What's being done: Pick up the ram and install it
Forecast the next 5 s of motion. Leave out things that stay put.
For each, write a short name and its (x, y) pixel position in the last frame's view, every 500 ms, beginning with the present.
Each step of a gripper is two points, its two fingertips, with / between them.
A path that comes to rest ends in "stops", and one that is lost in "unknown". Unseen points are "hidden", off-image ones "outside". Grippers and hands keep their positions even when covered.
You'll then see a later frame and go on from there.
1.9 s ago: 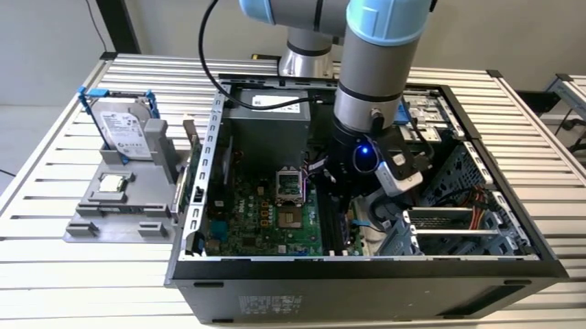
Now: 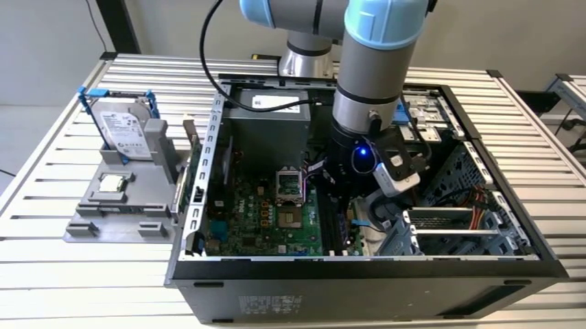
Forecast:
gripper: (341, 210)/(341, 210) (340, 210)/(340, 210) (340, 212)/(340, 212) (340, 212)/(340, 212) (366, 207)/(316, 207) (370, 199)/(318, 199) (373, 192)/(319, 192) (370, 186)/(318, 185) (368, 179)/(317, 178) (367, 174)/(316, 173) (340, 178)/(340, 178)

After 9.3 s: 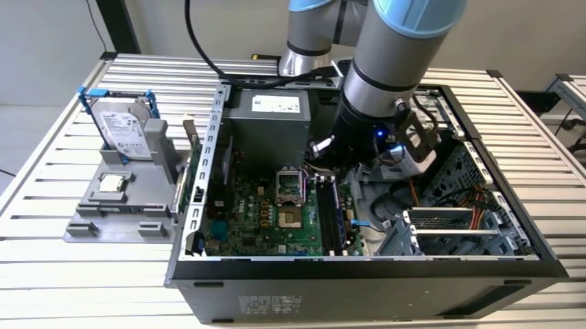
gripper: (340, 175)/(340, 175) (340, 175)/(340, 175) (339, 175)/(339, 175) (338, 175)/(338, 175) (337, 176)/(337, 176) (340, 177)/(340, 177) (342, 179)/(342, 179) (343, 182)/(343, 182) (342, 184)/(342, 184) (343, 185)/(343, 185) (348, 187)/(348, 187)

